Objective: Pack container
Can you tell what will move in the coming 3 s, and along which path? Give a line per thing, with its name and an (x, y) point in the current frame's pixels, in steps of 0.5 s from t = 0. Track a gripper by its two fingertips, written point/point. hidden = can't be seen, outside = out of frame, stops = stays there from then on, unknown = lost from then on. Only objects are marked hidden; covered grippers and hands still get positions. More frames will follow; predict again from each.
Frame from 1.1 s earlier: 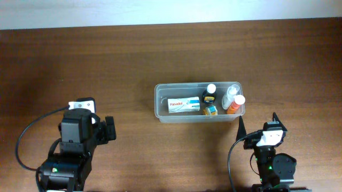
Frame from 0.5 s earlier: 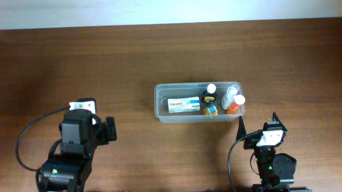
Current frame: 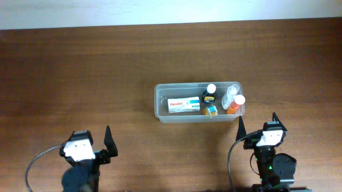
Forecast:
robot's left gripper: (77, 131)/(107, 127) (81, 126)/(109, 121) (82, 125)/(111, 120) (88, 123)/(116, 122) stops

